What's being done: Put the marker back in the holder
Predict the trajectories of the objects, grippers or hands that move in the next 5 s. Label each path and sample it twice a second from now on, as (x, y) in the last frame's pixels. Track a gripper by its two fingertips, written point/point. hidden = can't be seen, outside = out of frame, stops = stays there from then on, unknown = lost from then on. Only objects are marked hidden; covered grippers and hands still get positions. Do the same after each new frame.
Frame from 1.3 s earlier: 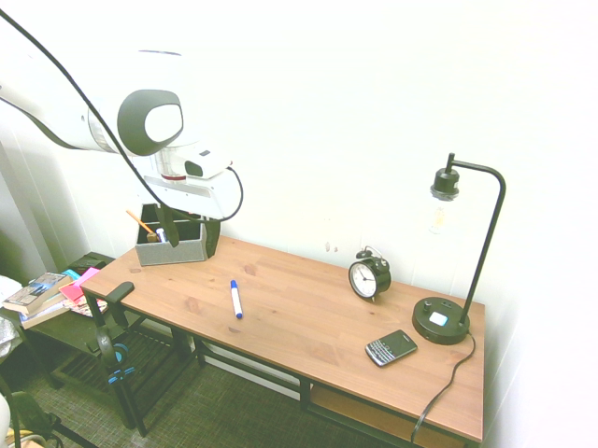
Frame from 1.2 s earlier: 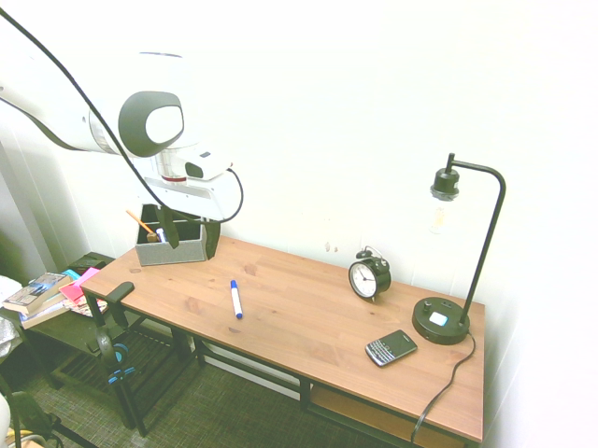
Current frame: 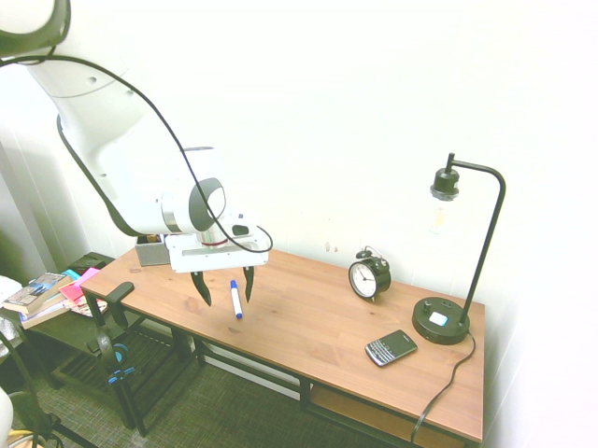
blue and white marker: (236, 299) (236, 299) (236, 299) (233, 299) (202, 281) (158, 246) (143, 219) (158, 223) (168, 229) (173, 236) (176, 241)
gripper: (247, 297)/(212, 300) (252, 300)/(219, 305) (248, 296)/(224, 299) (241, 299)/(226, 301) (227, 299)/(224, 299) (158, 245)/(155, 244) (145, 214)/(143, 213) (162, 223)/(161, 221) (169, 230)/(168, 228) (171, 234)/(170, 232) (175, 236)/(168, 228)

